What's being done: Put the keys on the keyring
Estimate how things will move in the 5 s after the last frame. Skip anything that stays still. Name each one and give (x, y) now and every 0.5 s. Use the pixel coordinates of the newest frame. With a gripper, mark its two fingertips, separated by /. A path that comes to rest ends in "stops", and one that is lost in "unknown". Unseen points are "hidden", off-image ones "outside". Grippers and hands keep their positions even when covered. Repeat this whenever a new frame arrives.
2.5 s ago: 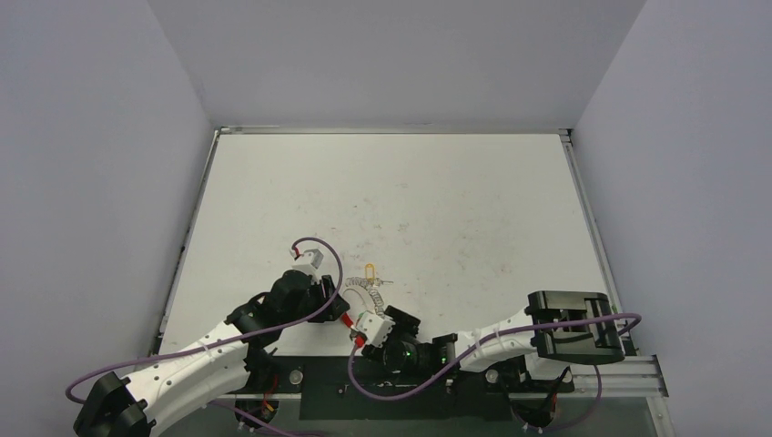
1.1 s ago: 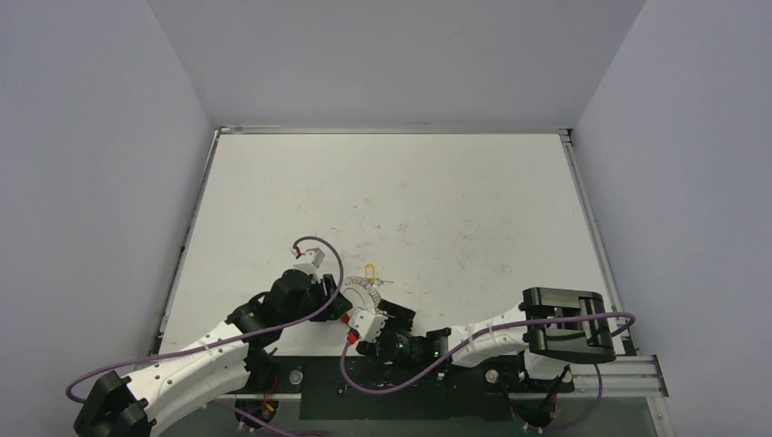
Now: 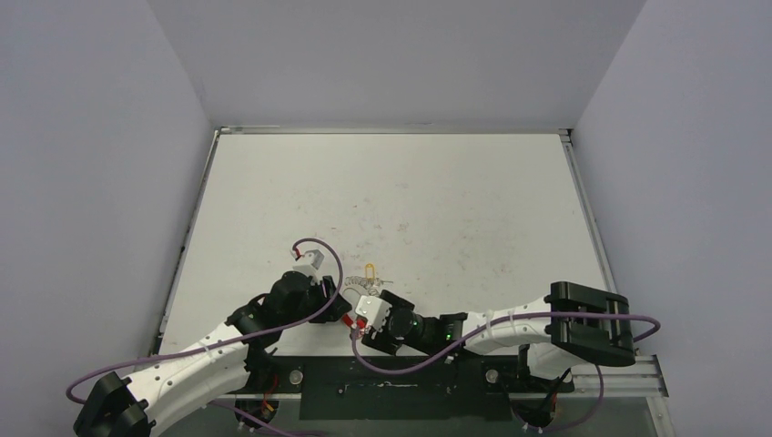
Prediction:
robot's left gripper: (337, 305)/(349, 305) (336, 306)/(349, 306) (336, 306)/(349, 306) (336, 307)/(348, 307) (336, 307)/(348, 307) (336, 306)/(349, 306) (343, 301)/(354, 304) (352, 294)/(361, 301) (349, 293)/(358, 299) (353, 300)/(361, 305) (357, 306)/(366, 312)
robot's right gripper: (372, 332)/(383, 306) (376, 329)/(387, 304) (375, 334)/(382, 316) (369, 335)/(376, 316) (370, 328)/(372, 322) (370, 323)/(372, 319) (374, 319)/(376, 316) (368, 335)/(372, 321) (369, 340)/(375, 320) (391, 331)/(394, 324) (388, 334)/(396, 318)

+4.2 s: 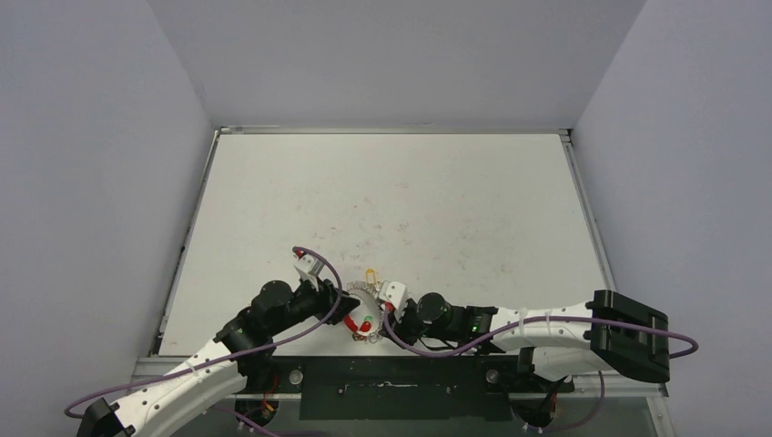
robot's right gripper: (379, 331)/(384, 318) (391, 334)/(396, 323) (387, 330)/(392, 318) (373, 325)/(381, 311) (384, 319)/(387, 314) (383, 313)/(393, 299) (390, 330)/(398, 313) (385, 336)/(392, 319) (390, 325)/(393, 318) (389, 323)/(394, 313) (387, 344)/(389, 328)

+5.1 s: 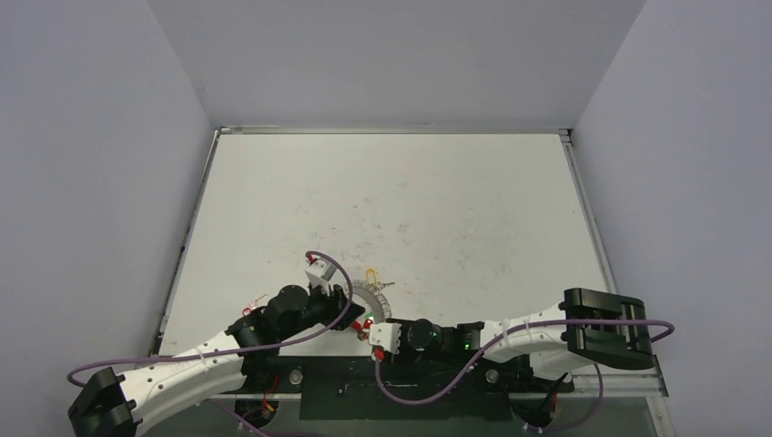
large metal keyring with tagged keys: (365, 307) (365, 307) (365, 307) (365, 307) (365, 306) (365, 304) (369, 305) (373, 309) (377, 312) (379, 320) (382, 322)
robot's left gripper: (355, 303)/(363, 307) (354, 302)/(363, 307) (354, 302)/(363, 307) (354, 302)/(363, 307) (353, 302)/(362, 307) (352, 302)/(361, 307) (357, 298)/(365, 305) (369, 299)/(375, 312) (370, 298)/(374, 310) (373, 299)/(377, 312) (377, 302)/(379, 309)
robot's right gripper: (386, 345)/(387, 329) (385, 342)/(385, 328) (385, 336)/(386, 326) (385, 329)/(386, 319) (382, 327)/(382, 320) (381, 324)/(381, 321) (389, 317)/(389, 314) (386, 308)/(386, 305) (380, 310)/(380, 307) stops

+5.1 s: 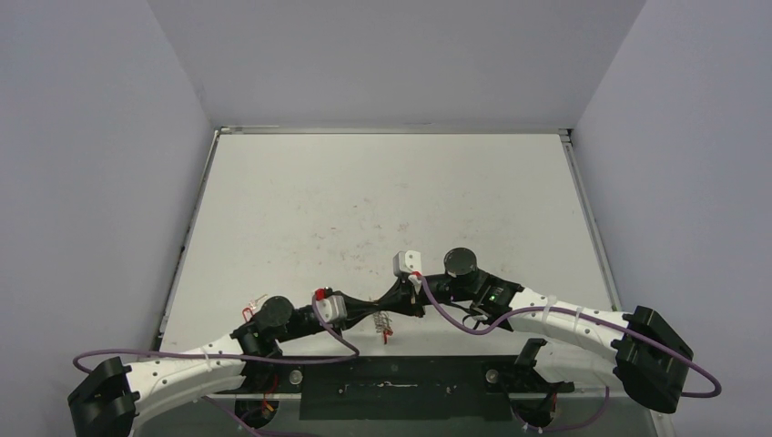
large metal keyring with tagged keys: (382, 322) (380, 321) (381, 321) (377, 315) (357, 299) (320, 283) (294, 287) (295, 297) (305, 299) (312, 299) (315, 299)
robot's left gripper: (378, 304)/(379, 307) (376, 302)/(377, 307) (378, 302)/(378, 304) (374, 299)/(375, 301) (359, 284)/(360, 287) (306, 259)/(309, 261) (276, 268)/(278, 270) (289, 277)/(290, 280) (293, 278)/(294, 281) (301, 278)/(303, 281) (303, 280)/(305, 282)
robot's right gripper: (376, 306)/(376, 303) (374, 305)/(374, 302) (375, 305)/(375, 302) (378, 306)/(383, 266) (387, 255)/(413, 230) (368, 256)/(395, 244) (299, 268)/(310, 261) (247, 275)/(253, 273) (240, 303)/(242, 303) (288, 303)/(290, 302) (275, 295)/(287, 286)

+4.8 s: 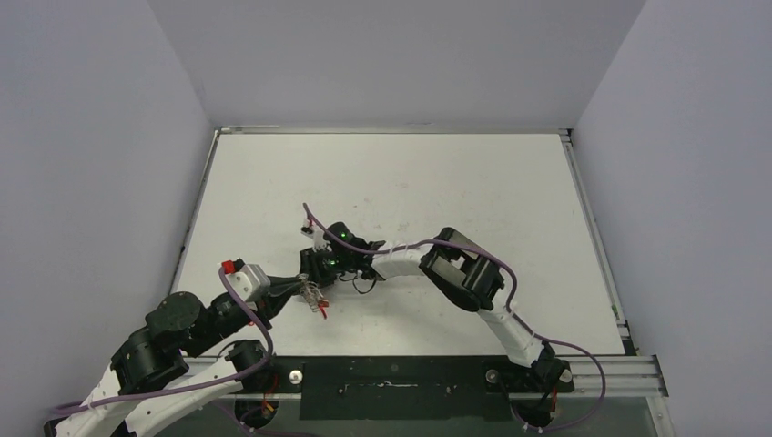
large metal keyring with tagged keys: (314, 298) (317, 300) (314, 304) (320, 309) (323, 303) (324, 304) (336, 307) (341, 308) stops
key with red tag: (252, 317) hidden hidden hidden hidden (357, 262) (373, 271) (381, 276) stops
robot's left gripper: (302, 278)/(304, 281) (308, 282)/(310, 285) (308, 284)/(309, 286) (309, 284)/(311, 286) (310, 283)/(311, 286) (313, 284)/(314, 286) (332, 292)/(333, 294) stops
robot's right gripper: (294, 295)/(301, 292) (261, 292)/(274, 279) (249, 296)/(258, 283) (252, 307)/(257, 297) (290, 294)/(292, 291) (355, 260)/(358, 258) (390, 269)/(398, 265) (400, 281)/(411, 271) (386, 283)/(391, 272) (380, 268)/(382, 259) (385, 276)/(387, 267)

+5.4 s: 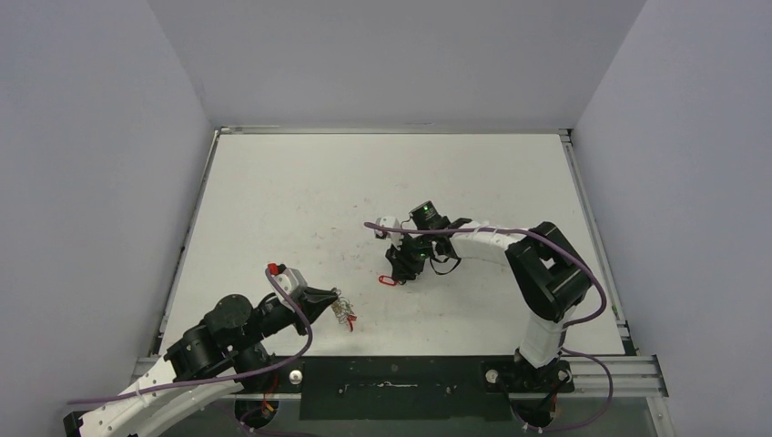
large metal keyring with tagged keys: (344, 309) (344, 309) (345, 309) (347, 308) (349, 309) (349, 310) (352, 309) (353, 309) (356, 309) (359, 309) (362, 311)
key with red tag: (390, 281) (394, 281) (394, 281) (394, 281) (393, 282) (396, 280) (408, 251) (412, 242) (393, 271) (374, 290) (369, 300)
robot's left gripper: (336, 293)/(337, 295) (336, 293)/(337, 295) (338, 293)/(339, 295) (339, 292)/(341, 294) (341, 293)/(342, 295) (341, 295)/(343, 297) (345, 294)/(347, 296) (346, 293)/(348, 295) (349, 294)/(350, 296) (354, 294)/(355, 296) (357, 296)/(359, 298)
robot's right gripper: (393, 278)/(395, 269) (400, 275)/(403, 267) (402, 281)/(404, 276) (401, 281)/(403, 276) (400, 283)/(401, 281) (403, 279)/(404, 278) (411, 246)/(412, 244) (420, 235)/(422, 233) (395, 268)/(396, 266) (377, 286)/(377, 283) (369, 297)/(369, 294)

